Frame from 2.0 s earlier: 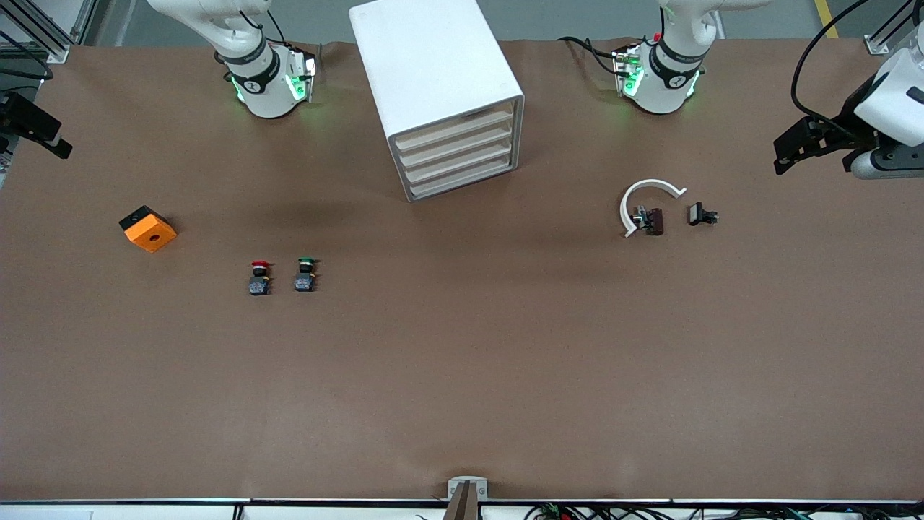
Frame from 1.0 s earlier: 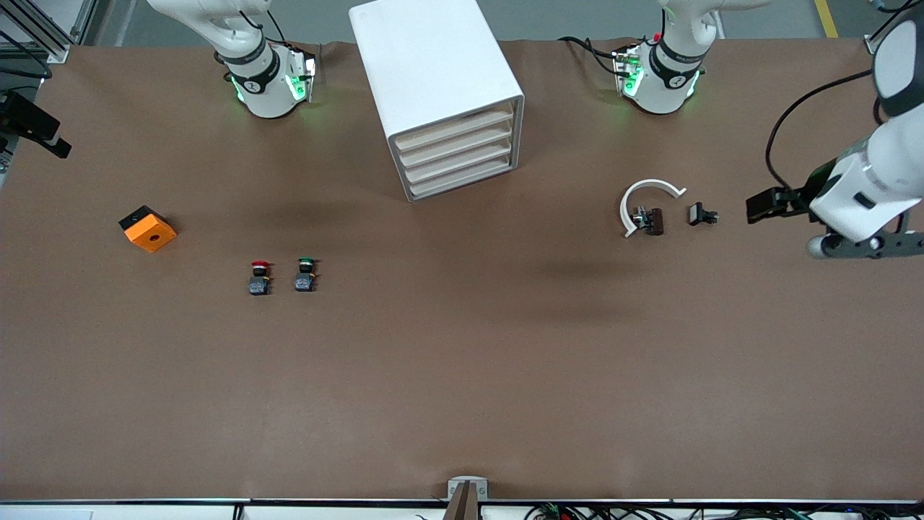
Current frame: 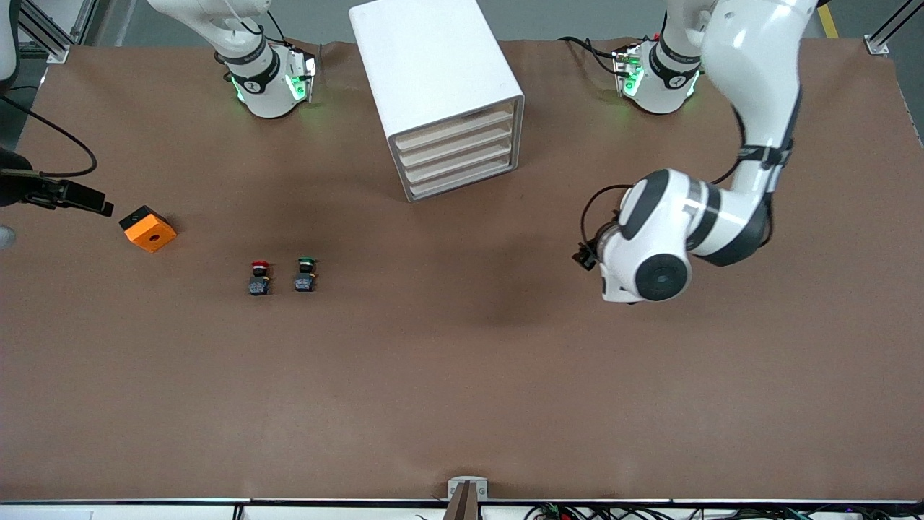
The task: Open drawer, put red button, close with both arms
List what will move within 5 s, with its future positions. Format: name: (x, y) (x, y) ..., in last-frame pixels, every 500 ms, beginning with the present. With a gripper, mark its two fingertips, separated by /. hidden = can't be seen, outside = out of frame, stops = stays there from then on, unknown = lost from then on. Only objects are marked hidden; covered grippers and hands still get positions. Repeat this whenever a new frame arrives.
red push button: (260, 277) (260, 277) (260, 277) (260, 277) (260, 277) (260, 277) (260, 277) (260, 278) (253, 278) (235, 269) (232, 247)
white cabinet drawer: (448, 116) (448, 116) (448, 116) (448, 116) (448, 116) (448, 116) (448, 116) (448, 116) (448, 116) (449, 120) (456, 136)
robot's left gripper: (584, 245)/(615, 215) (545, 231)/(562, 196) (518, 210)/(526, 175) (492, 199)/(500, 168) (482, 189)/(483, 167) (475, 180)/(474, 163) (471, 167)/(469, 154) (464, 158)/(463, 145) (459, 149)/(459, 144) (461, 153)/(461, 149) (472, 174)/(471, 170)
robot's right gripper: (56, 204)/(109, 210) (80, 221)/(130, 226) (139, 262)/(182, 266) (195, 287)/(232, 291) (224, 295)/(260, 297) (229, 289)/(265, 291) (238, 286)/(273, 287) (252, 284)/(268, 285) (248, 286)/(263, 286) (223, 280)/(240, 281) (222, 252)/(238, 258)

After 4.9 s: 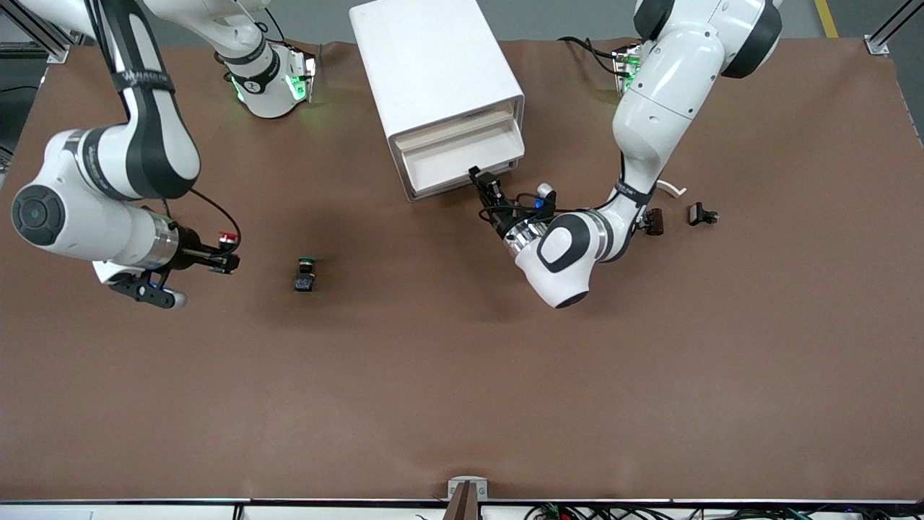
red push button: (225, 251) (288, 217) (365, 190) (432, 173) (474, 167) (486, 170) (497, 173) stops
white cabinet drawer: (455, 134) (461, 149) (465, 159) stops
robot's left gripper: (471, 172)/(470, 168) (477, 188)/(477, 184) (484, 202)/(483, 195) (497, 239)/(499, 210) (545, 280)/(554, 239) (593, 280)/(612, 236) (625, 271)/(661, 237) (602, 271)/(641, 242) (567, 279)/(607, 255) (518, 257)/(558, 241) (486, 235)/(525, 222)
robot's right gripper: (219, 257)/(235, 262) (277, 218)/(293, 231) (354, 186)/(366, 202) (422, 172)/(430, 189) (468, 161)/(473, 178) (485, 164)/(488, 181) (490, 168)/(494, 184) (486, 161)/(497, 192) (453, 169)/(478, 204) (377, 181)/(414, 211) (272, 213)/(323, 226)

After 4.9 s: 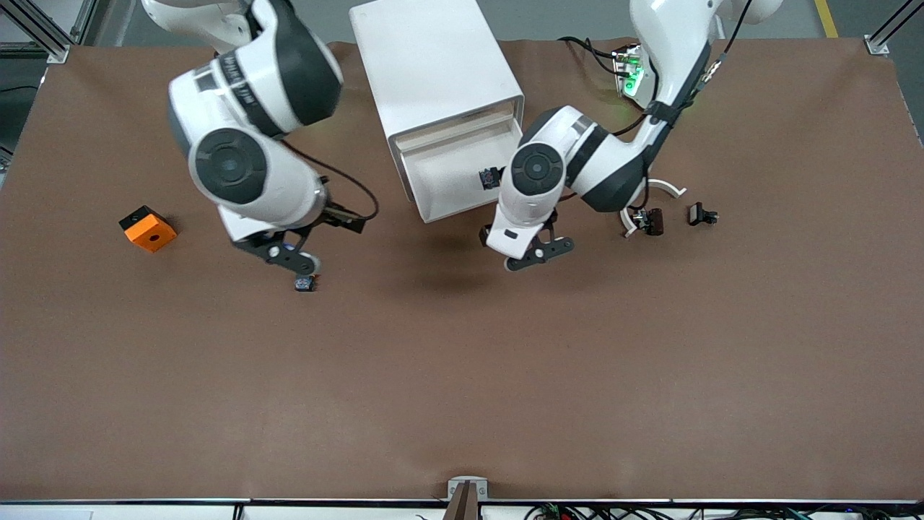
red push button: (498, 176) hidden hidden hidden hidden (479, 134) stops
white cabinet drawer: (465, 160) (463, 155) (458, 141) (450, 123) (448, 116) stops
robot's left gripper: (494, 241)/(533, 227) (464, 215)/(502, 203) (449, 198)/(487, 187) (434, 174)/(471, 164) (434, 168)/(471, 157) (499, 236)/(538, 218) (583, 290)/(626, 269) (652, 292)/(704, 276) (701, 270)/(756, 257) (768, 215)/(824, 205) (779, 192)/(836, 183)
robot's right gripper: (302, 203)/(350, 222) (194, 229)/(248, 229) (112, 227)/(167, 222) (95, 227)/(150, 222) (79, 220)/(134, 216) (55, 210)/(113, 207) (33, 193)/(87, 190) (8, 183)/(72, 180) (16, 166)/(80, 161) (17, 152)/(81, 147) (13, 152)/(77, 148)

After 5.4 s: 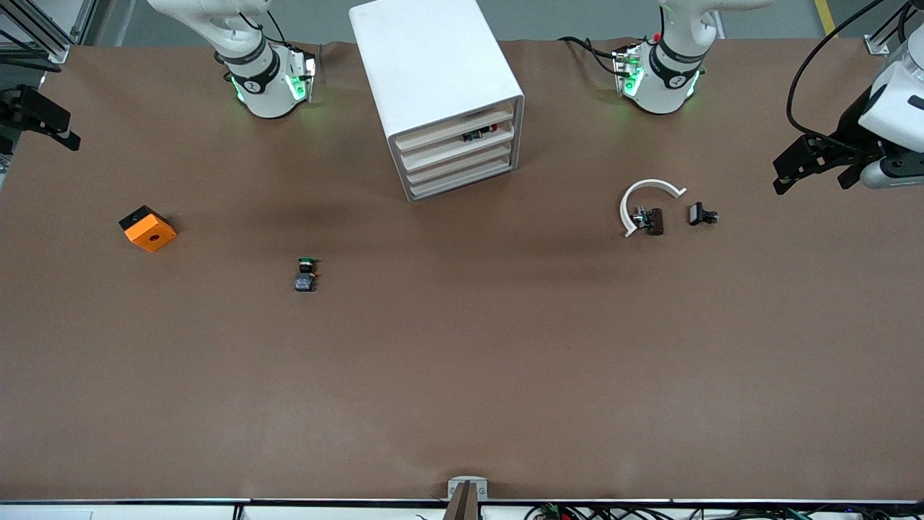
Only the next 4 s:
robot's left gripper: (779, 191)/(838, 185) (781, 183)/(842, 181) (785, 177)/(847, 178) (790, 176)/(852, 176) (795, 176)/(857, 176) (797, 181)/(859, 181) (797, 182)/(859, 182) (792, 183)/(853, 182) (777, 181)/(837, 180)
robot's right gripper: (13, 149)/(77, 145) (10, 143)/(74, 140) (13, 139)/(76, 139) (7, 134)/(71, 134) stops

